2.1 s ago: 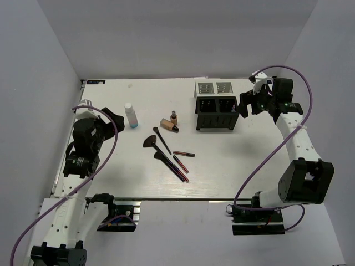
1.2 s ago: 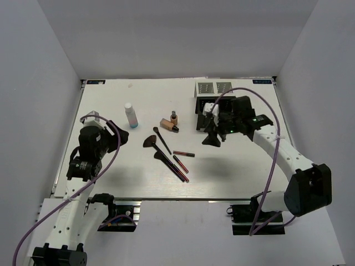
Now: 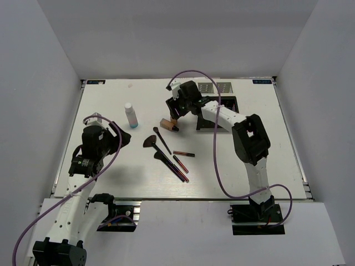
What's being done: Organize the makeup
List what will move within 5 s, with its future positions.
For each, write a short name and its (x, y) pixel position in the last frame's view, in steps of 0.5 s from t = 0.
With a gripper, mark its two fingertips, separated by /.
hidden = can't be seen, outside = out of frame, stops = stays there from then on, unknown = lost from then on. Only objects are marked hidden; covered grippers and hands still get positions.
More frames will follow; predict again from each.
small beige foundation bottle: (174, 118) (174, 118) (172, 113) (173, 103) (203, 85) (228, 79) (226, 84) (226, 89) (226, 90) hidden (226, 90)
robot's left gripper: (117, 142)/(129, 135) (117, 143)/(130, 136) (118, 143)/(130, 136) (120, 142)/(132, 136) (122, 143)/(134, 137) (124, 142)/(136, 135) stops
robot's right gripper: (171, 115)/(178, 109) (170, 116)/(175, 111) (171, 115)/(174, 113) (169, 100)/(172, 98) (208, 74)/(211, 72) (228, 73)/(231, 71) (225, 82)/(228, 81) (224, 84)/(228, 82) (222, 85)/(226, 83) (179, 111)/(182, 103) (167, 127)/(173, 119)

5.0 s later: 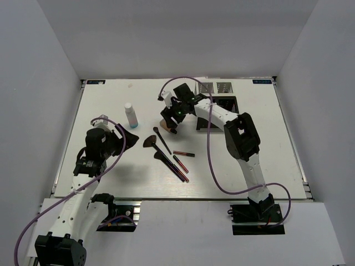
beige foundation bottle with black cap: (168, 126) (168, 126) (168, 125) (171, 100) (196, 91) (222, 85) (224, 86) (222, 88) (221, 88) hidden hidden
robot's left gripper: (126, 143)/(137, 137) (126, 145)/(137, 139) (126, 146)/(137, 140) (125, 145)/(137, 139) (126, 143)/(138, 137) (128, 144)/(139, 138) (128, 143)/(139, 138) (128, 143)/(139, 138) (128, 142)/(139, 137) (119, 116)/(135, 111) (123, 116)/(139, 114)
robot's right gripper: (167, 127)/(173, 119) (165, 129)/(171, 121) (168, 129)/(171, 124) (172, 101)/(175, 96) (221, 81)/(225, 76) (228, 87)/(232, 83) (227, 91)/(231, 86) (226, 91)/(232, 84) (224, 87)/(229, 82) (214, 94)/(221, 87) (212, 103)/(218, 97)

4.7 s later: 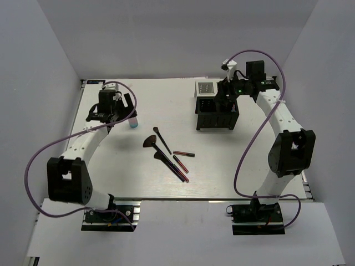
white bottle with pink and blue base: (131, 115) (131, 115) (145, 102) (182, 79) (205, 83) (205, 84) (207, 85) stops
robot's left gripper: (119, 116)/(135, 112) (124, 115)/(139, 114) (130, 109)/(139, 108) (178, 67)/(185, 67) (200, 82)/(207, 82) (197, 80)/(205, 80) (197, 82)/(207, 82) (198, 76)/(205, 76) (153, 107)/(164, 105) (132, 149)/(142, 142) (132, 152)/(142, 144)
robot's right gripper: (213, 100)/(220, 93) (212, 103)/(218, 97) (212, 105)/(219, 99) (221, 101)/(221, 101) (230, 98)/(230, 98) (232, 99)/(232, 99) (229, 101)/(233, 99) (224, 104)/(225, 103) (186, 142)/(186, 137) (185, 154)/(186, 149) (184, 155)/(185, 150)

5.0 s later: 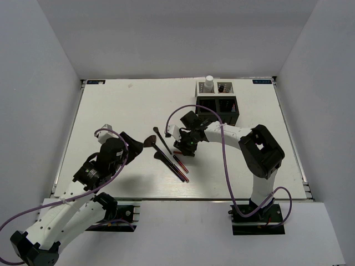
brownish red lip gloss tube: (184, 154) (184, 151) (183, 132) (200, 108) hidden hidden hidden hidden hidden hidden hidden
robot's left gripper: (132, 152)/(142, 144) (132, 153)/(142, 145) (134, 153)/(144, 145) (138, 152)/(148, 144) (142, 150)/(152, 144) (143, 151)/(153, 145) (144, 151)/(154, 145) (145, 151)/(155, 145) (144, 154)/(154, 147) (142, 157)/(152, 150) (142, 157)/(152, 150)
robot's right gripper: (184, 155)/(185, 150) (184, 152)/(184, 151) (183, 142)/(184, 141) (198, 104)/(199, 103) (218, 97)/(218, 95) (218, 105)/(218, 103) (212, 107)/(212, 101) (202, 102)/(202, 102) (184, 163)/(185, 159) (177, 162)/(180, 157) (176, 161)/(179, 156)

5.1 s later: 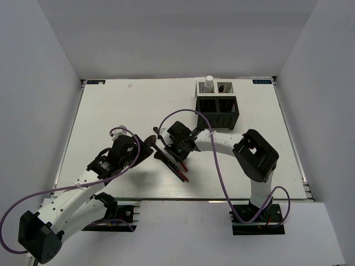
red lip gloss tube: (181, 163) (188, 147) (202, 111) (207, 98) (207, 106) hidden hidden hidden hidden hidden hidden
dark red lip gloss tube: (181, 173) (181, 173) (181, 173) (181, 173) (181, 173) (181, 173) (181, 173) (181, 173) (191, 157) (205, 107) hidden
robot's left gripper: (142, 157)/(152, 150) (145, 156)/(152, 151) (150, 155)/(156, 151) (160, 150)/(165, 147) (175, 158)/(178, 156) (178, 168)/(181, 166) (176, 169)/(180, 167) (177, 170)/(179, 168) (188, 153)/(190, 152) (202, 92)/(204, 92) (208, 95)/(210, 96)
robot's right gripper: (177, 160)/(179, 156) (180, 154)/(180, 154) (195, 92)/(196, 91) (203, 94)/(203, 93) (204, 93)/(209, 88) (215, 97)/(221, 90) (218, 100)/(225, 94) (222, 100)/(228, 94) (227, 98)/(229, 96) (233, 106)/(233, 106) (234, 110)/(234, 110)

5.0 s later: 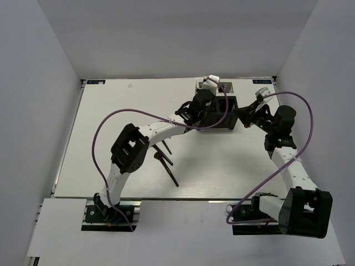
slim black makeup brush: (162, 140) (162, 140) (162, 140) (162, 140) (164, 139) (171, 135) (189, 122) (210, 101) (223, 88) (224, 97) (224, 104)
robot's left gripper: (208, 95)/(210, 95) (203, 90)/(214, 93) (167, 111)/(168, 111) (134, 162)/(145, 153) (135, 170)/(145, 160) (144, 171)/(154, 162) (152, 170)/(162, 164) (155, 172)/(165, 167) (156, 171)/(166, 167) (158, 169)/(169, 165) (158, 169)/(167, 165)
robot's right gripper: (234, 109)/(234, 109) (230, 113)/(233, 111) (193, 140)/(194, 136) (162, 136)/(167, 129) (162, 143)/(167, 136) (168, 136)/(168, 136) (188, 113)/(188, 113) (214, 103)/(214, 102) (224, 89)/(224, 89) (223, 98)/(226, 93) (229, 94)/(233, 89)

